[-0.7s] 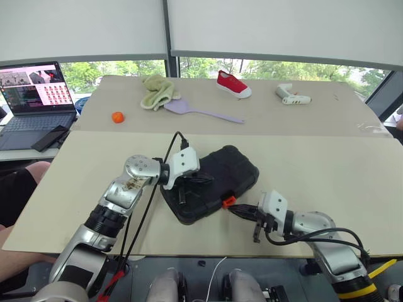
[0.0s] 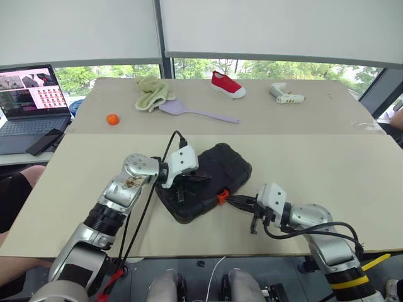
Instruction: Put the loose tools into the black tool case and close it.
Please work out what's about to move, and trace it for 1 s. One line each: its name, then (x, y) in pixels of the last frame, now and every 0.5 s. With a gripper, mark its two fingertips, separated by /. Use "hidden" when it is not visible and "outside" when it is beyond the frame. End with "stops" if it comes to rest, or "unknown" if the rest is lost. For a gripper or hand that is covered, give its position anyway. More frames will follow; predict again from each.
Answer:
left gripper: (211, 178)/(211, 176) (208, 178)/(208, 176) (189, 184)/(184, 171)
right gripper: (225, 199)/(226, 198) (221, 201)/(221, 200) (232, 203)/(236, 194)

